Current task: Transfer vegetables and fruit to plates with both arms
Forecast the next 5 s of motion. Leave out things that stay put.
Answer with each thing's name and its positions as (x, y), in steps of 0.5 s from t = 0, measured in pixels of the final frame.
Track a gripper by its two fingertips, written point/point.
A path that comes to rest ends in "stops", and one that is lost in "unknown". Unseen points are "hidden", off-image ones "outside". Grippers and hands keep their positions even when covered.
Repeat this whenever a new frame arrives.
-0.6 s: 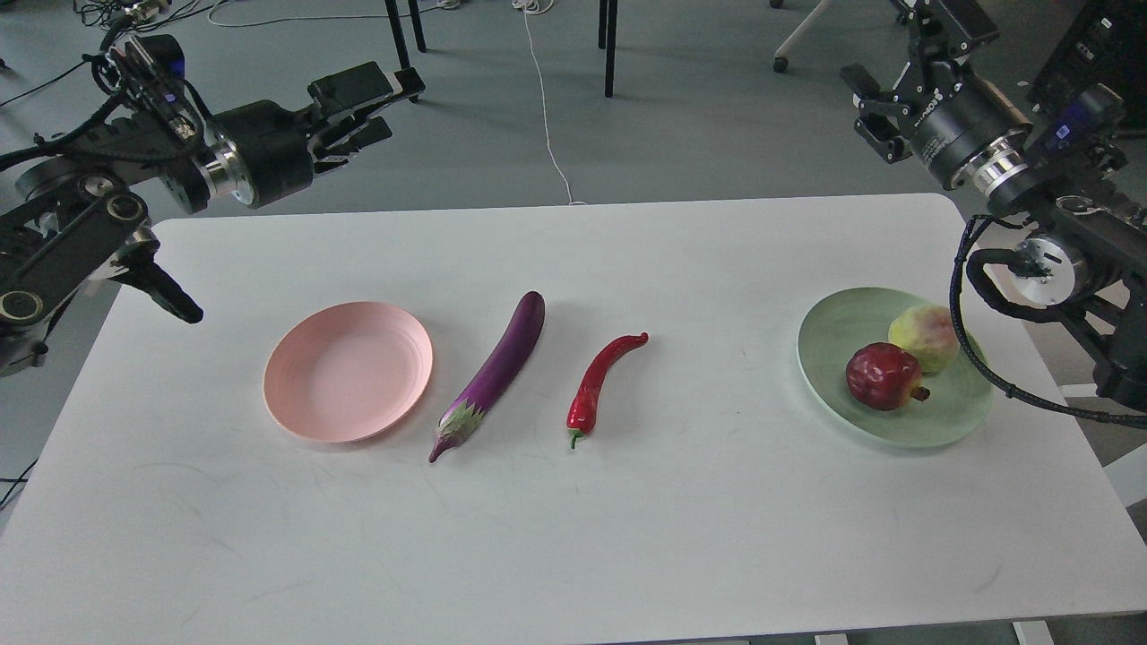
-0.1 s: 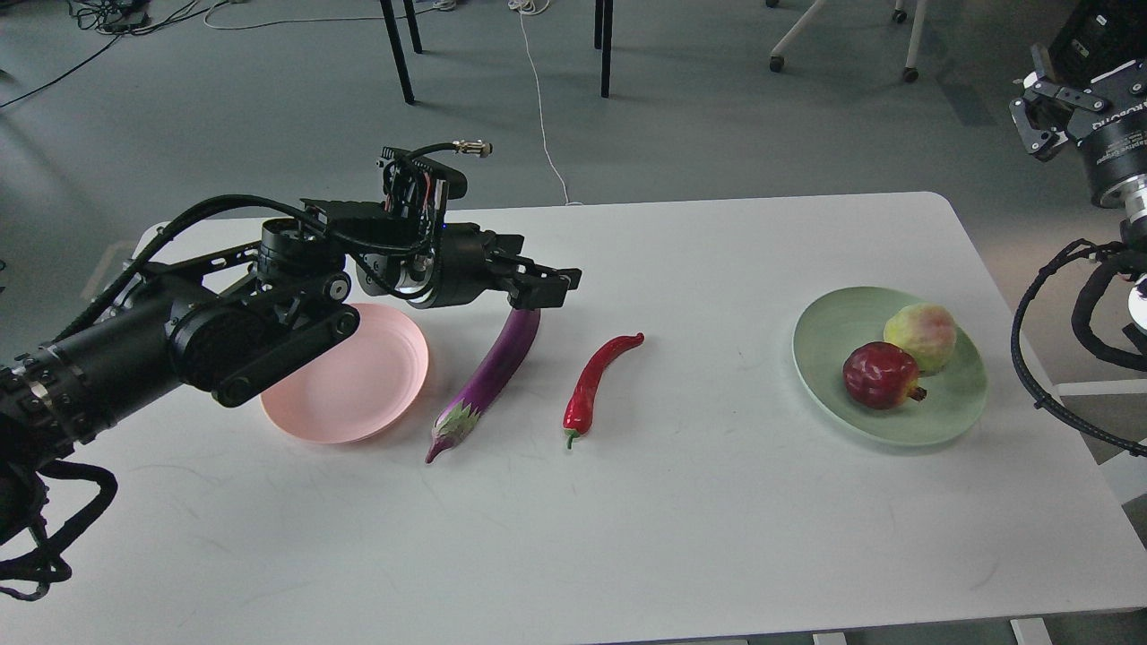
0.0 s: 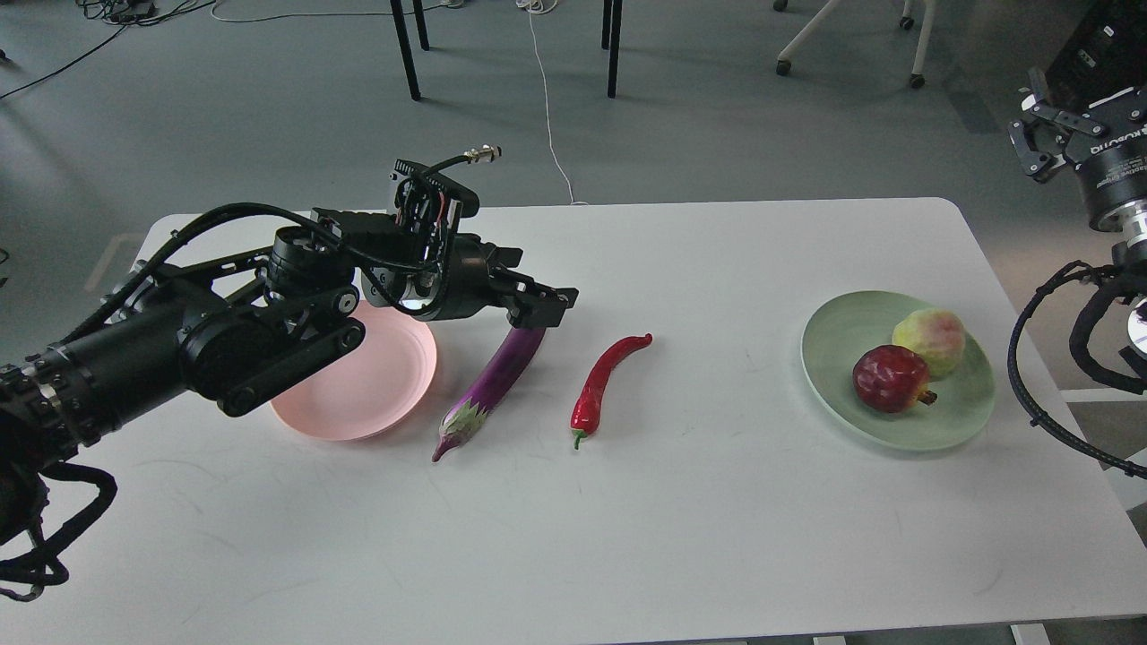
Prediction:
purple eggplant: (495, 374) (495, 374) (493, 358) (450, 321) (350, 349) (373, 362) (368, 360) stops
red chili pepper: (595, 380) (595, 380) (595, 380) (595, 380) (595, 380) (595, 380) (595, 380) (592, 374) (547, 355) (378, 350) (384, 392)
robot's left gripper: (575, 300)/(523, 268) (541, 366)/(502, 322) (515, 380)/(504, 367) (478, 298)/(465, 289) (377, 348)/(330, 322) (448, 286)/(400, 255) (601, 377)/(562, 338) (599, 390)/(585, 376) (577, 348)/(565, 335) (387, 372)/(353, 342) (409, 298)/(351, 269)
robot's right gripper: outside/(1040, 67) (1116, 144)/(1016, 187) (1120, 145)/(1020, 186) (1124, 150)/(1023, 191) (1098, 165)/(1003, 205) (1103, 164)/(1008, 204) (1130, 167)/(1031, 208) (1119, 168)/(1022, 208) (1129, 159)/(1030, 200) (1127, 161)/(1029, 202) (1142, 144)/(1040, 186)

